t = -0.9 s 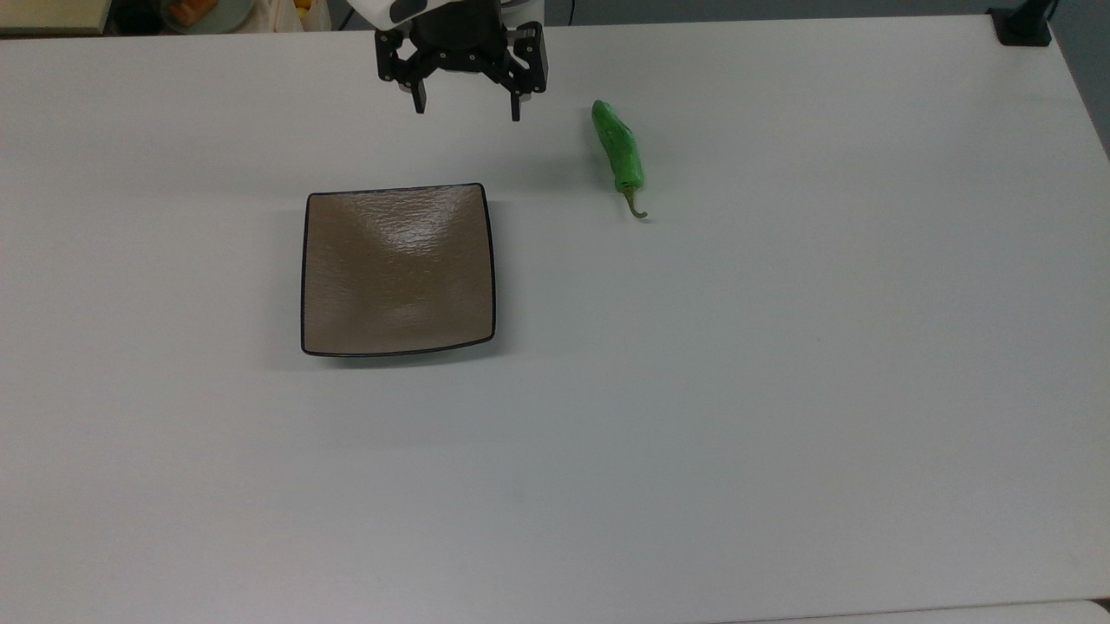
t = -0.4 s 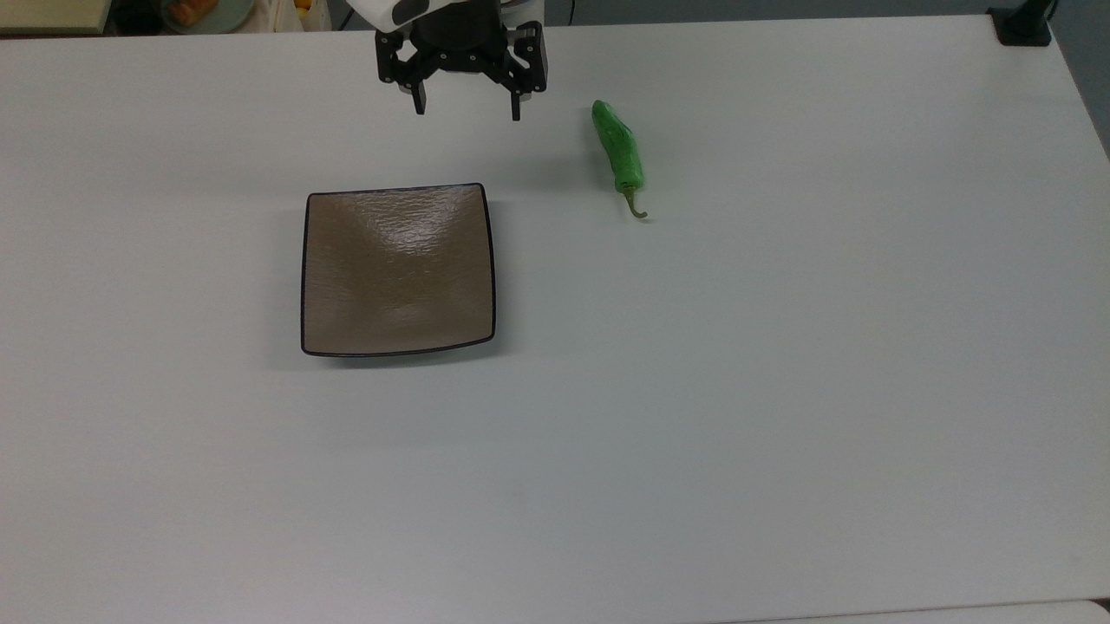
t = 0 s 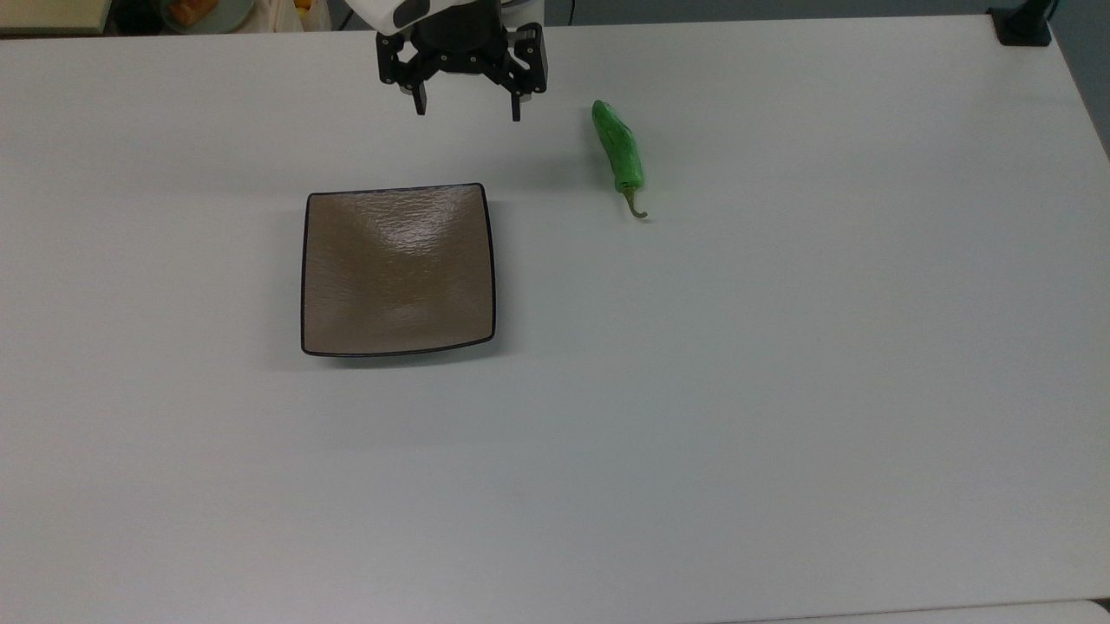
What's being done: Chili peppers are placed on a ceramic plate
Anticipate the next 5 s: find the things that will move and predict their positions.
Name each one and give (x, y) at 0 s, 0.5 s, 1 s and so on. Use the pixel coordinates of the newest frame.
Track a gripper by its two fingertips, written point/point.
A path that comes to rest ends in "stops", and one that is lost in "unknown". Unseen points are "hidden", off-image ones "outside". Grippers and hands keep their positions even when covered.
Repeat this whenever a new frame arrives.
green chili pepper: (619, 151) (619, 151) (619, 151) (619, 151) (619, 151) (624, 153) (632, 164) (623, 185) (561, 205) (472, 234) (435, 261)
gripper: (427, 111)/(513, 114) (464, 118)/(545, 117) (529, 117)/(605, 109) (585, 148)/(654, 136) (595, 173)/(659, 159) (614, 173)/(639, 168) (621, 179)/(646, 174) (621, 196)/(650, 190) (556, 217)/(587, 212) (451, 245)/(482, 242) (403, 276)/(477, 269)

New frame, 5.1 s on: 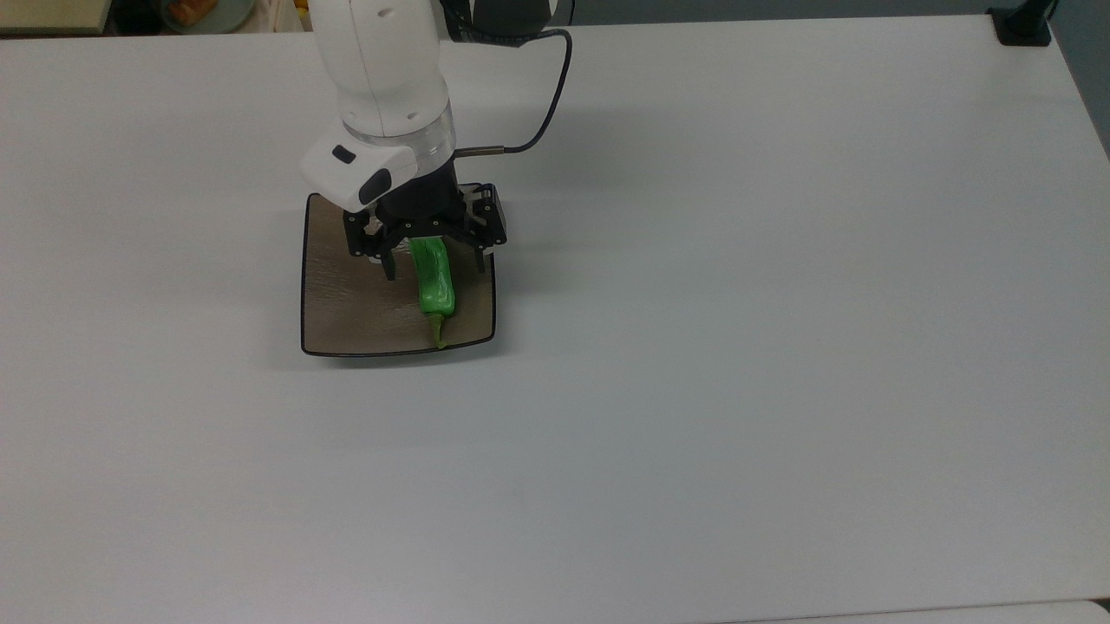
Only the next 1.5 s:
gripper: (398, 276)/(480, 268) (401, 264)/(483, 265) (411, 158)/(495, 160) (449, 81)/(537, 83)

